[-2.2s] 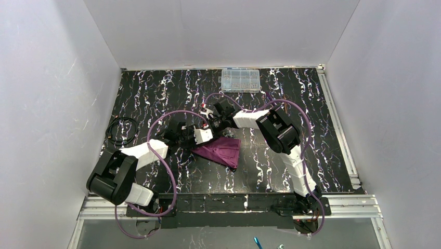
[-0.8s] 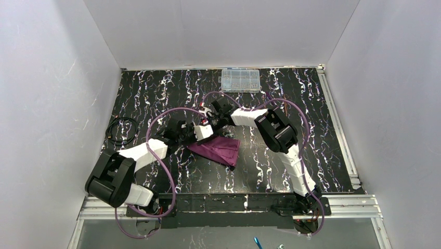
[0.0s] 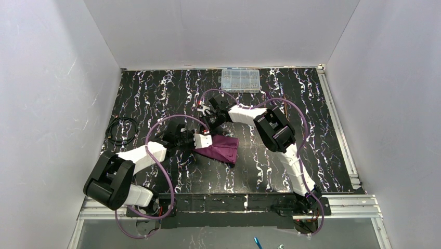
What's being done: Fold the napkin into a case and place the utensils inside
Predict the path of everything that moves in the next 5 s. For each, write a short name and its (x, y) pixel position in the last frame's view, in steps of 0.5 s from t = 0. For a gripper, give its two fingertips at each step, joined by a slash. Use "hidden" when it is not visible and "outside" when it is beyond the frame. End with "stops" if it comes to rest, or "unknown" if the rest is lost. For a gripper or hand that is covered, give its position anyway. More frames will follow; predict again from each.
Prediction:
right gripper: (207, 133)/(211, 133) (203, 133)/(208, 134) (220, 135)/(226, 134) (230, 162)/(235, 160) (228, 160)/(232, 160) (228, 152)/(232, 152) (228, 143)/(232, 143) (229, 141)/(232, 140) (231, 143)/(234, 142) (231, 143)/(234, 142) (228, 141)/(233, 139)

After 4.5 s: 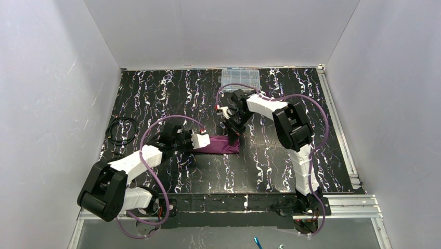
right gripper: (231, 143)/(234, 142) (228, 140)/(233, 139) (225, 142)/(233, 138) (225, 141)/(235, 136) (230, 134)/(239, 132) (231, 133)/(240, 132) (236, 130)/(245, 129) (240, 132)/(246, 132) (222, 144)/(227, 145) (217, 144)/(221, 145) (217, 143)/(222, 144)

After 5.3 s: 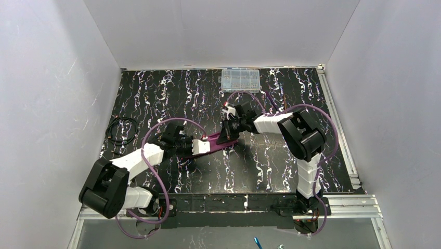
purple cloth napkin: (211, 146) (209, 147) (209, 147) (209, 147) (209, 147) (209, 147) (210, 146) (212, 144) (215, 140) (221, 133) (223, 135)
left gripper: (187, 155)/(188, 149) (187, 157)/(187, 151) (185, 151)/(184, 145) (186, 154)/(188, 148) (187, 155)/(189, 149) (187, 155)/(189, 150) (187, 156)/(189, 152) (189, 153)/(191, 149) (194, 142)/(196, 141) (205, 133)/(207, 132) (209, 135)/(211, 134)
right gripper: (217, 143)/(222, 144) (216, 144)/(221, 144) (216, 144)/(220, 144) (216, 144)/(220, 144) (216, 144)/(220, 144) (216, 144)/(221, 144) (218, 141)/(224, 141) (222, 129)/(229, 131) (224, 135)/(229, 136) (235, 124)/(240, 125) (225, 124)/(230, 124)

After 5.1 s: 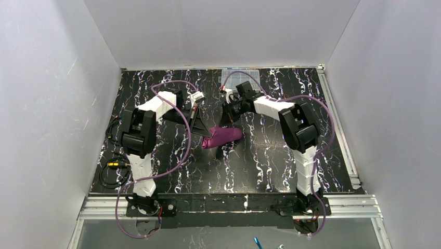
purple cloth napkin: (223, 136) (242, 138) (245, 138) (232, 132) (226, 128) (238, 140) (233, 135) (229, 136) (222, 141) stops
left gripper: (209, 137)/(211, 136) (233, 135)/(236, 134) (233, 135)/(235, 133) (218, 127)/(220, 126) (215, 124)/(217, 123) (228, 134)/(230, 132) (210, 132)/(212, 129) (204, 137)/(206, 136) (190, 135)/(199, 136) (181, 111)/(191, 112) (177, 101)/(188, 101)
right gripper: (221, 125)/(226, 125) (233, 110)/(237, 110) (238, 111)/(243, 112) (237, 123)/(243, 125) (251, 112)/(258, 115) (256, 109)/(263, 112) (243, 116)/(251, 118) (219, 125)/(227, 125) (218, 124)/(226, 124) (241, 99)/(248, 101) (269, 91)/(275, 96)

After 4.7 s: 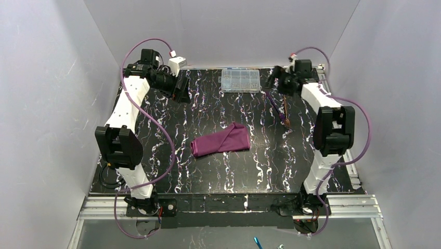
purple metallic fork: (276, 107) (276, 107) (276, 107) (273, 109) (254, 111) (224, 113) (219, 117) (216, 119) (214, 111) (212, 102) (211, 99)
left gripper: (179, 102)/(189, 102) (176, 100)/(187, 101) (175, 97)/(186, 98) (176, 96)/(187, 97) (178, 106)/(191, 106) (178, 123)/(194, 121) (183, 121)/(196, 119) (189, 114)/(198, 110) (186, 103)/(194, 98) (181, 94)/(191, 90) (181, 92)/(190, 88)
right gripper: (267, 84)/(273, 89) (270, 95)/(277, 99) (272, 103)/(278, 104) (270, 107)/(275, 108) (251, 111)/(255, 111) (222, 113)/(226, 113) (213, 116)/(219, 115) (207, 118)/(215, 116) (218, 110)/(228, 112) (227, 100)/(236, 107) (225, 100)/(231, 105)

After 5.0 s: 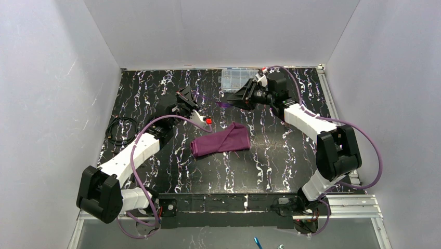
purple metallic fork: (211, 99) (209, 98) (220, 104) (235, 120) (248, 133) (249, 134) (243, 135) (230, 138) (226, 139) (223, 144) (223, 146)
left gripper: (181, 92)/(189, 88) (181, 92)/(188, 88) (181, 93)/(189, 91) (188, 120)/(194, 119) (194, 144)/(197, 143) (193, 145)/(196, 144) (192, 146)/(195, 145) stops
right gripper: (225, 100)/(231, 105) (224, 101)/(226, 104) (235, 106)/(237, 109) (253, 118)/(256, 120) (269, 128)/(271, 130) (268, 129)/(270, 131) (261, 130)/(264, 132) (249, 132)/(252, 134) (245, 134)/(248, 135) (241, 139)/(244, 140) (235, 134)/(246, 139)

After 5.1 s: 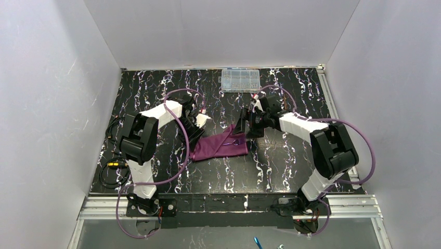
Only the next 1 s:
left gripper: (190, 148)/(194, 147) (183, 133)/(188, 135) (175, 119)/(182, 123)
right gripper: (234, 132)/(247, 138) (256, 126)/(268, 130) (279, 120)/(289, 123)

